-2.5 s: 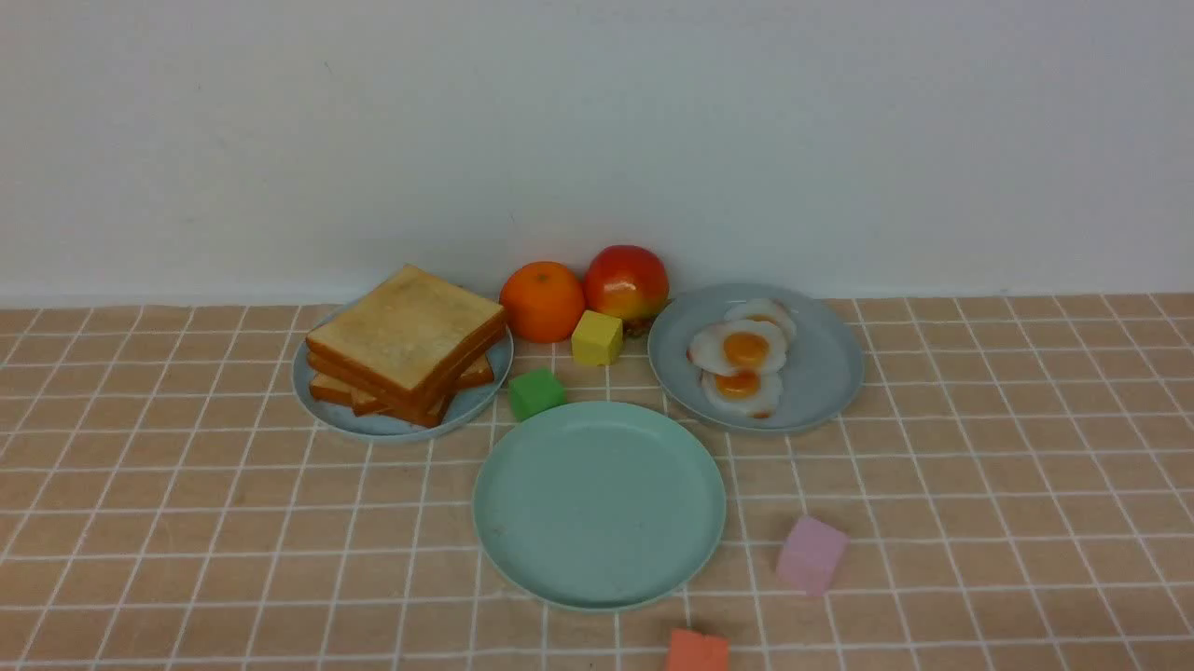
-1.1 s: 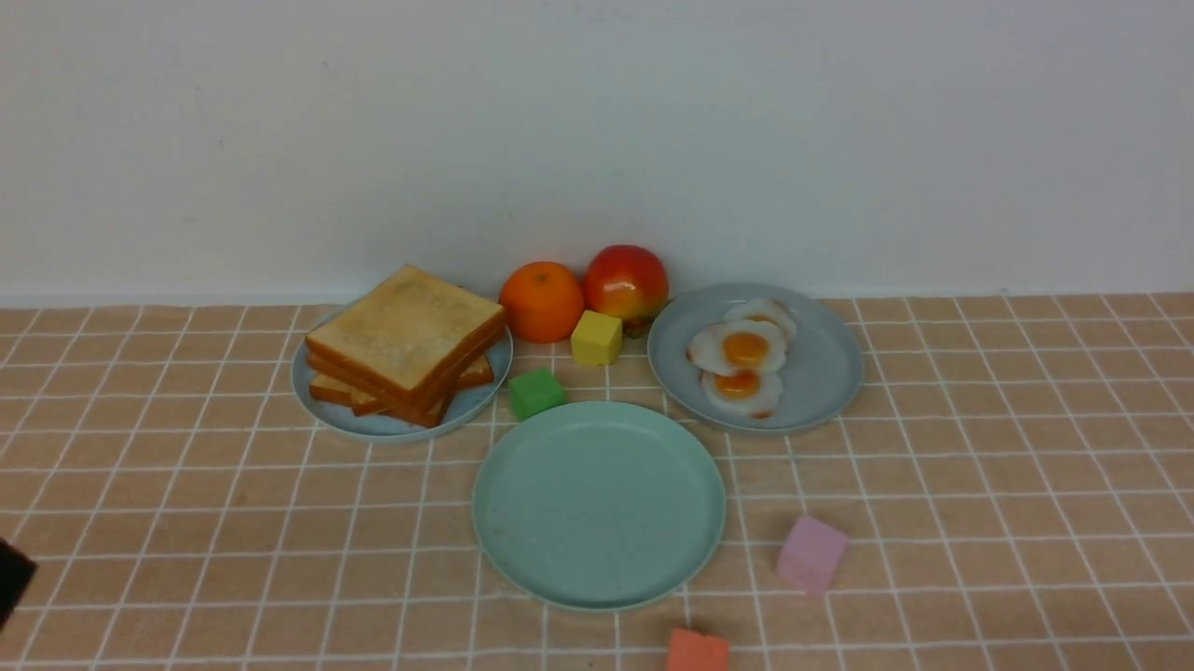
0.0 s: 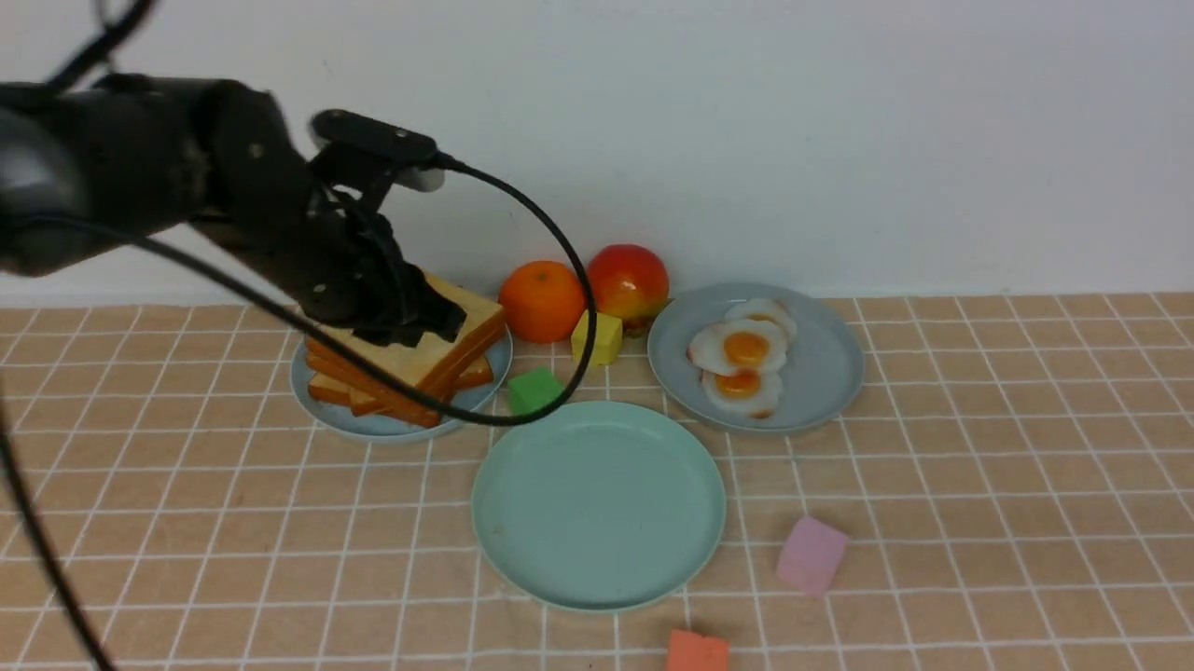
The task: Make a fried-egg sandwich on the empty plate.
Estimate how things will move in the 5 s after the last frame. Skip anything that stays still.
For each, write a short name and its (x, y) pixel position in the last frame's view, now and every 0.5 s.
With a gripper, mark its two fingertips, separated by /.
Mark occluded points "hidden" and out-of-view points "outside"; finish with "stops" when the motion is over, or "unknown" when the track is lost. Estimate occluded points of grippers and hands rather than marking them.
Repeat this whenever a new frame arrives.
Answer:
toast slice: (405, 335) (405, 335) (402, 337) (455, 384) (523, 441) (591, 499) (604, 511) stops
fried egg: (739, 347) (739, 347) (739, 347) (739, 347) (739, 347) (739, 347) (739, 347) (739, 347) (739, 347) (739, 347) (753, 293)
robot's left gripper: (401, 325)/(419, 332) (399, 337)/(450, 367) (423, 362)/(430, 366) (522, 336)/(524, 338) (604, 508)/(605, 511) (597, 468)/(642, 530) (442, 388)/(442, 388) (302, 457)/(302, 457) stops
robot's right gripper: outside outside outside outside outside outside (919, 372)/(961, 379) (770, 363)/(808, 381) (757, 331)/(799, 357) (743, 329)/(782, 360) (751, 331)/(769, 346)

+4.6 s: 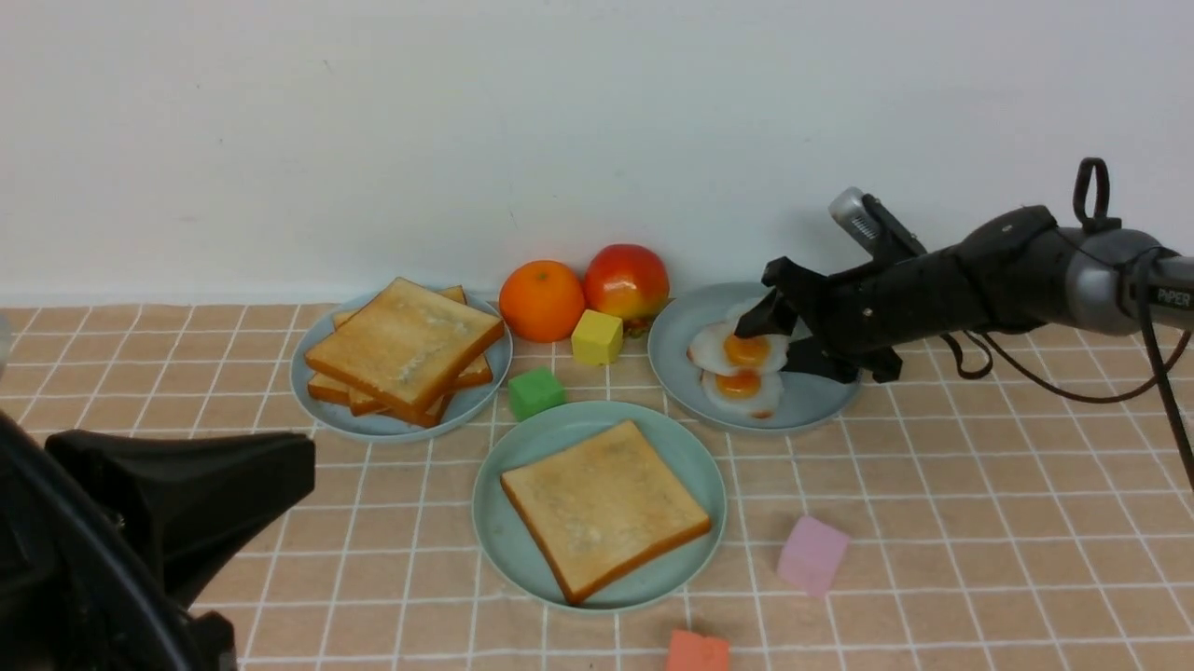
fried egg: (739, 347) (756, 279) (699, 322) (597, 462) (601, 491) (606, 501) stops
toast slice: (403, 349) (403, 349) (403, 349) (403, 349) (403, 349) (403, 349) (403, 349) (403, 349) (399, 334) (484, 364) (611, 446)
robot's left gripper: (299, 462)/(299, 462) (298, 461)/(298, 461) (272, 484)/(272, 484) (262, 497)/(262, 497) (255, 514)/(257, 515) (362, 498)/(362, 498) (399, 360)/(402, 361) (383, 353)/(446, 388) (396, 366)/(424, 385) (450, 331)/(464, 342) (575, 490)/(585, 506)
robot's right gripper: (743, 330)/(781, 360) (755, 322)/(764, 329) (752, 266)/(760, 270) (611, 440)/(621, 444) (619, 448)/(675, 473) (908, 445)/(931, 444) (1105, 553)/(1109, 552) (1155, 533)/(1162, 531) (1154, 533)/(1163, 530) (1157, 559)/(1170, 555) outside

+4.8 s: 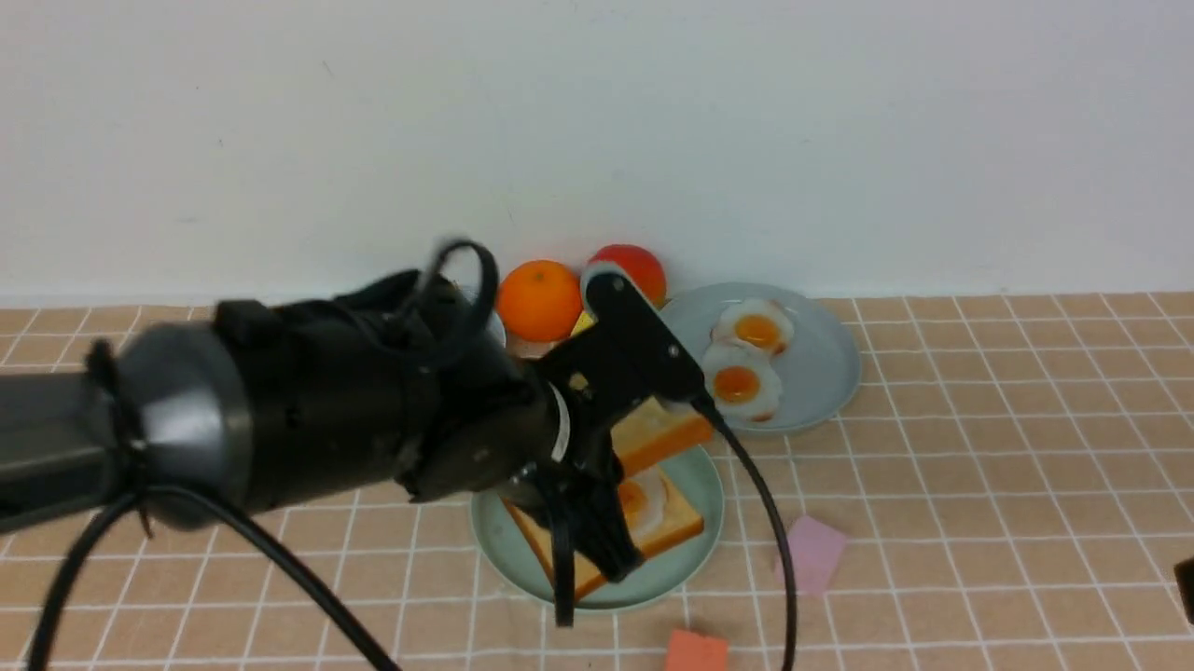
toast slice: (616, 429) (604, 472) (608, 475) (601, 496) stops
robot's left gripper: (579, 462)/(590, 478) (582, 500)/(592, 516) (584, 501)/(602, 529) (579, 502)/(614, 548) (527, 320)/(527, 320) (266, 632)/(266, 632) outside outside outside outside outside
robot's right gripper: (1186, 587)/outside outside outside outside outside outside outside outside outside stops

